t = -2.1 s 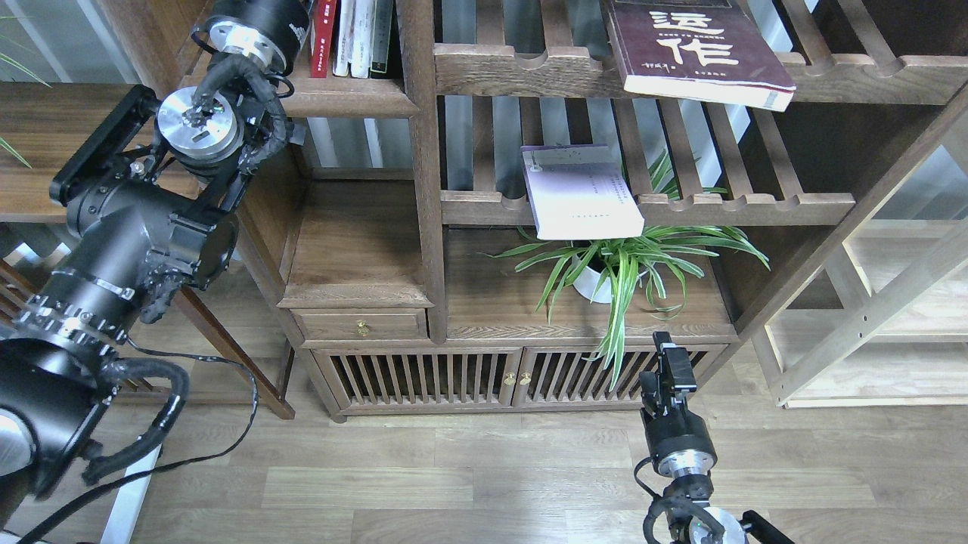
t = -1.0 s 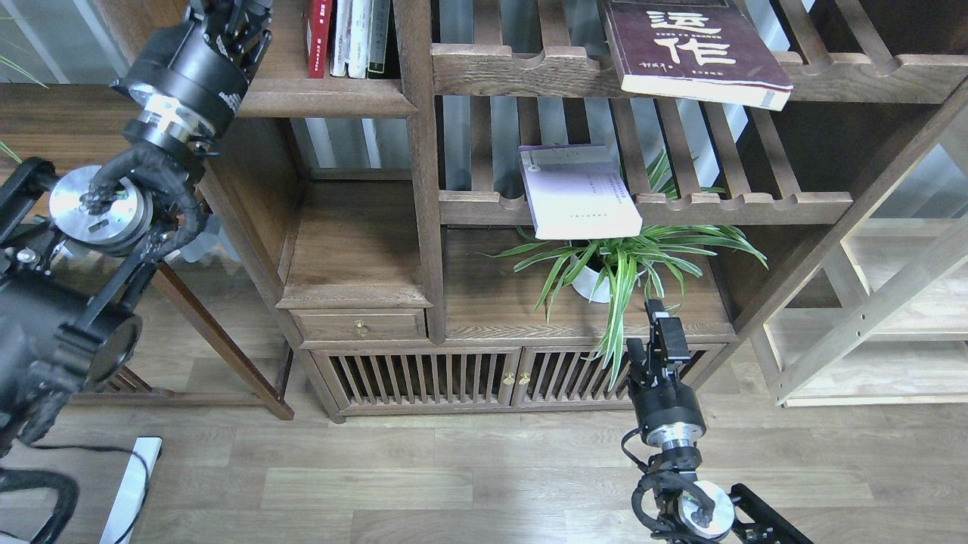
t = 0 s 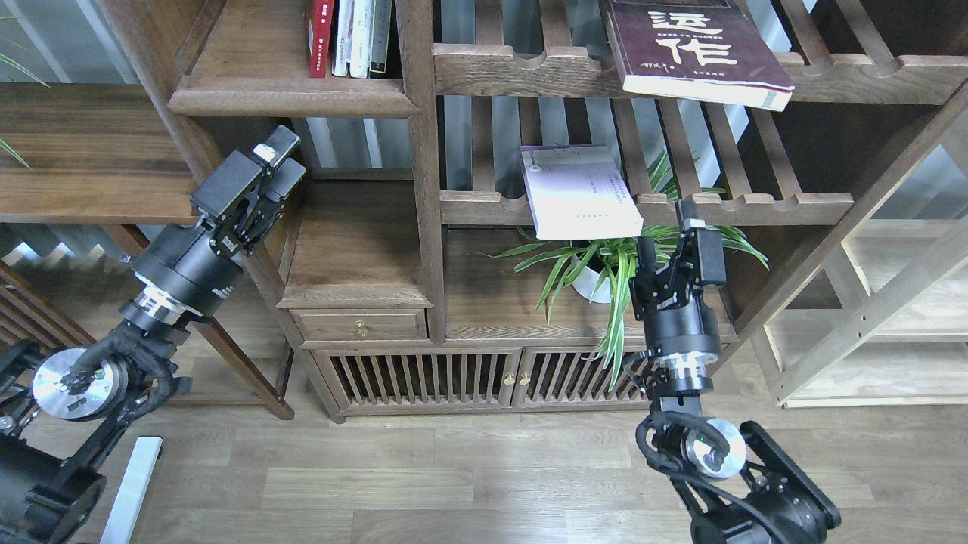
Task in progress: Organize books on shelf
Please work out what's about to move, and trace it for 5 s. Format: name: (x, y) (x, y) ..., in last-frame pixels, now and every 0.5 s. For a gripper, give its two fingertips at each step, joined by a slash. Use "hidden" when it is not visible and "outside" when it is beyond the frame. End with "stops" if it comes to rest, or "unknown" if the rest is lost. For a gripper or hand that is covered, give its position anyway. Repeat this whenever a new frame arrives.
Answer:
maroon book with white characters: (694, 39) (695, 39) (696, 37) (697, 36) (696, 36) (696, 36) (696, 36) (701, 28) (744, 29) (883, 101) (872, 307)
robot's left gripper: (280, 130)/(338, 175) (279, 138)/(338, 184) (276, 139)/(337, 186) (275, 141)/(336, 188) (273, 145)/(334, 192) (274, 149)/(335, 196) (274, 155)/(335, 202) (272, 158)/(334, 206) (269, 158)/(332, 207) (273, 166)/(335, 214) (291, 183)/(351, 231)
robot's right gripper: (687, 224)/(622, 219) (686, 133)/(616, 130) (720, 112)/(647, 108) (729, 88)/(654, 86) (733, 134)/(661, 129) (731, 103)/(656, 100) (719, 80)/(645, 79) (706, 54)/(691, 53) (730, 61)/(727, 61) (899, 148)/(896, 148) (926, 345)/(923, 345)

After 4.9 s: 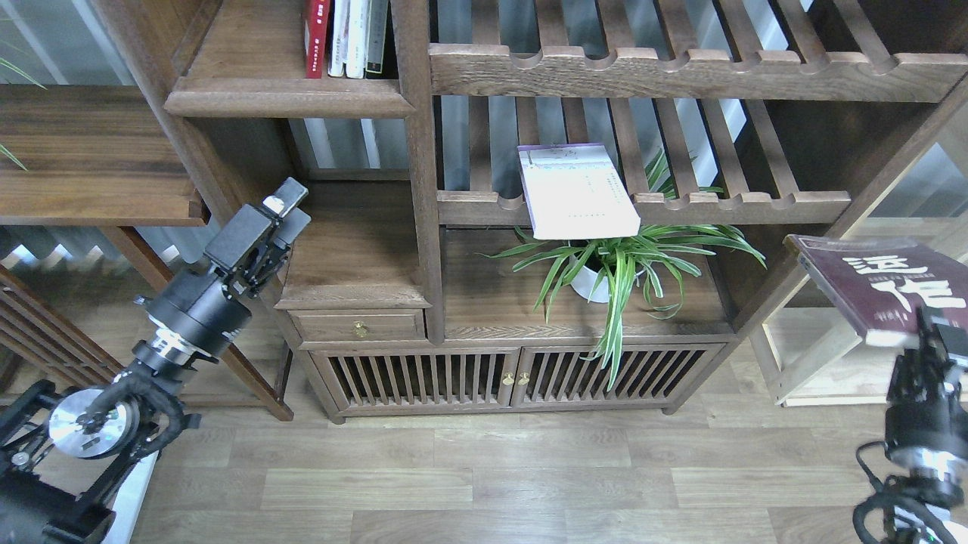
maroon book with white characters: (889, 286) (786, 410) (667, 413) (541, 365) (433, 361) (402, 370) (397, 385) (396, 394) (371, 394) (278, 320) (175, 227)
robot's left gripper: (287, 177)/(347, 226) (343, 314)/(388, 369) (338, 395)/(382, 452) (333, 412)/(379, 459) (340, 373)/(389, 408) (359, 370)/(401, 397) (381, 373)/(387, 377) (380, 379)/(380, 379) (360, 388)/(360, 388) (281, 310)/(281, 310) (190, 233)/(190, 233)
robot's right gripper: (924, 321)/(920, 320) (838, 457)/(835, 456) (672, 442)/(669, 443) (584, 384)/(580, 385) (477, 376)/(475, 378) (447, 385)/(444, 387) (448, 399)/(445, 402) (460, 403)/(437, 421) (554, 356)/(499, 390) (615, 322)/(557, 345) (626, 299)/(567, 317)

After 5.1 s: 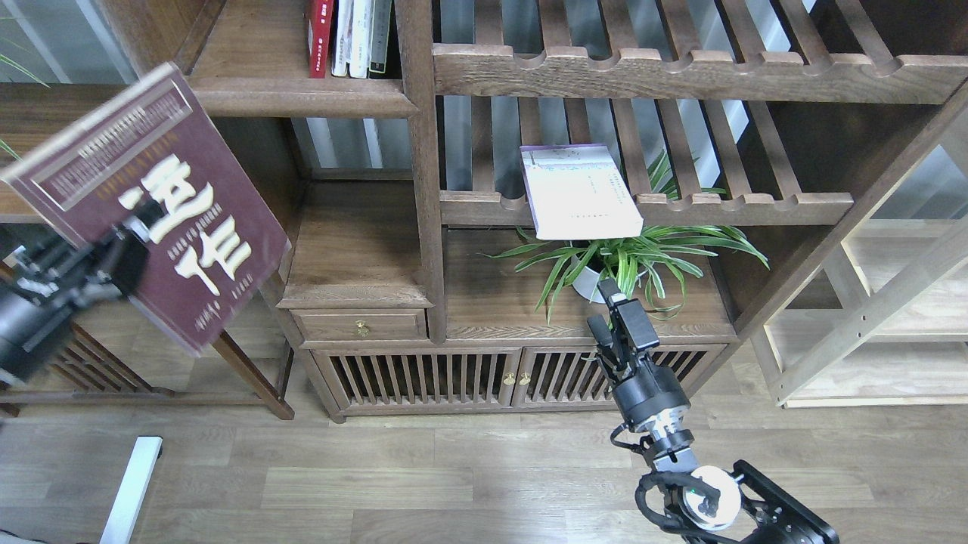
maroon book with white characters: (151, 206) (109, 76) (121, 0) (169, 3) (194, 2) hidden (257, 0) stops
robot's left gripper: (160, 204)/(160, 204) (81, 28)/(81, 28) outside outside outside outside outside outside outside outside outside
robot's right gripper: (626, 294)/(567, 313) (624, 289)/(565, 307) (623, 289)/(564, 307) (625, 287)/(565, 305) (626, 285)/(567, 303) (631, 283)/(571, 299) (640, 278)/(580, 292) (641, 284)/(580, 297) (643, 290)/(582, 302) (645, 298)/(585, 309) (645, 303)/(585, 313)

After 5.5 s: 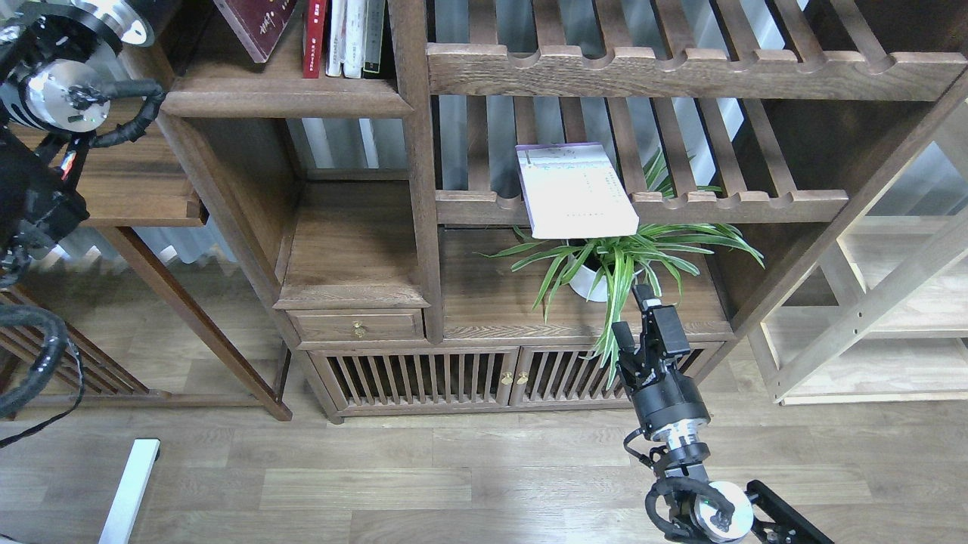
maroon book with white characters: (253, 2) (257, 3) (260, 5) (264, 6) (279, 7) (307, 7) (311, 9) (307, 11) (293, 14) stops
red book: (321, 21) (321, 21) (321, 21) (321, 21) (325, 21) stops
robot's right gripper: (653, 306)/(593, 314) (669, 302)/(608, 308) (684, 298)/(623, 301) (684, 299)/(622, 301) (685, 306)/(624, 308) (686, 312)/(625, 314) (690, 320)/(630, 322) stops

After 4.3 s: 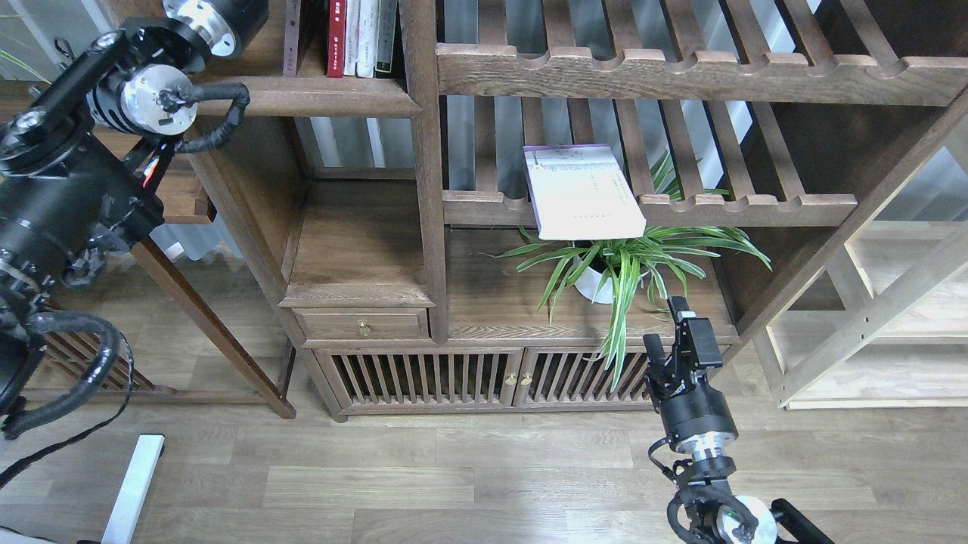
robot's left gripper: outside outside outside outside outside outside outside (118, 21)/(228, 45) (183, 119)/(277, 145) (233, 163)/(313, 198) (182, 205)/(268, 233)
robot's right gripper: (687, 320)/(626, 323) (688, 322)/(627, 325) (687, 324)/(626, 327) (693, 326)/(632, 330) (694, 326)/(633, 331) (693, 345)/(633, 354) (684, 335)/(623, 346) (670, 294)/(609, 305) (607, 290)/(546, 303) (592, 266)/(530, 281) (608, 251)/(550, 264)

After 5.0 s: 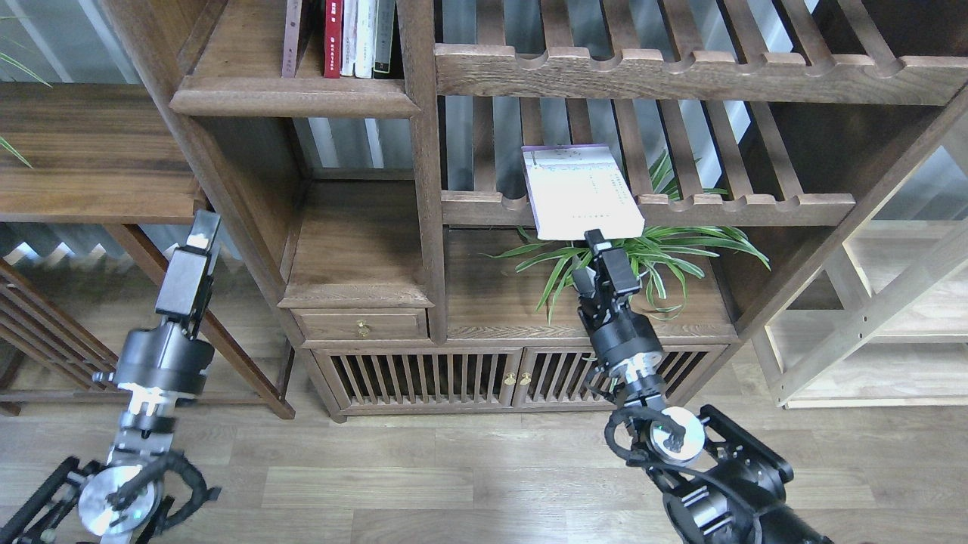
pale lavender book: (581, 192) (581, 192) (581, 192) (588, 184) (578, 204) (561, 243) (480, 295) (401, 321) (401, 312) (381, 301) (342, 290)
robot's left gripper: (181, 208)/(267, 236) (149, 266)/(234, 287) (131, 274)/(219, 293) (123, 284)/(210, 302) (101, 288)/(191, 307) (197, 281)/(271, 314) (314, 278)/(375, 316) (353, 281)/(405, 319) (396, 288)/(405, 296) (388, 311)/(389, 312) (337, 282)/(339, 283)
robot's right gripper: (610, 251)/(552, 264) (627, 231)/(570, 241) (617, 229)/(562, 241) (600, 204)/(598, 205) (584, 215)/(583, 216) (582, 262)/(580, 262) (512, 318)/(510, 319) (439, 340)/(437, 342) (431, 350)/(429, 352) (455, 335)/(430, 352) (550, 310)/(492, 341)

